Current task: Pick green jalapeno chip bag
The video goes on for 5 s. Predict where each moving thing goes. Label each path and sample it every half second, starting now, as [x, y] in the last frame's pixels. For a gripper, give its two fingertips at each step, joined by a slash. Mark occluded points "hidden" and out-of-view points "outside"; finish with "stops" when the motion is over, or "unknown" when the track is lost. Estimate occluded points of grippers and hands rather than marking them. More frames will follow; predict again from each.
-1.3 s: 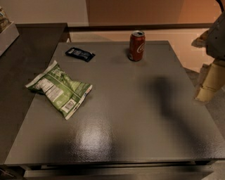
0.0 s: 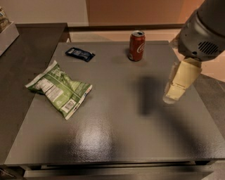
robot gripper with beige fingers: [169, 101]/[171, 45] [144, 102]/[153, 49] [120, 104]/[132, 56] [101, 103]/[112, 58] [85, 101]/[95, 59] [74, 101]/[83, 61] [62, 102]/[71, 63] [51, 105]/[61, 66] [46, 108]/[57, 69] [47, 110]/[57, 73] [50, 109]/[57, 78]

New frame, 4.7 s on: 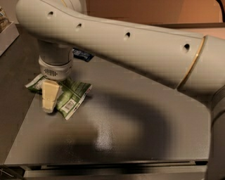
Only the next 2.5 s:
green jalapeno chip bag: [59, 90] [59, 90] [60, 89] [61, 87] [62, 77] [63, 70]
robot gripper with beige fingers: [48, 111]/[57, 75] [51, 107]/[58, 80] [54, 104]/[58, 86] [58, 97]/[60, 89] [62, 85]/[63, 80] [64, 78]/[65, 73]

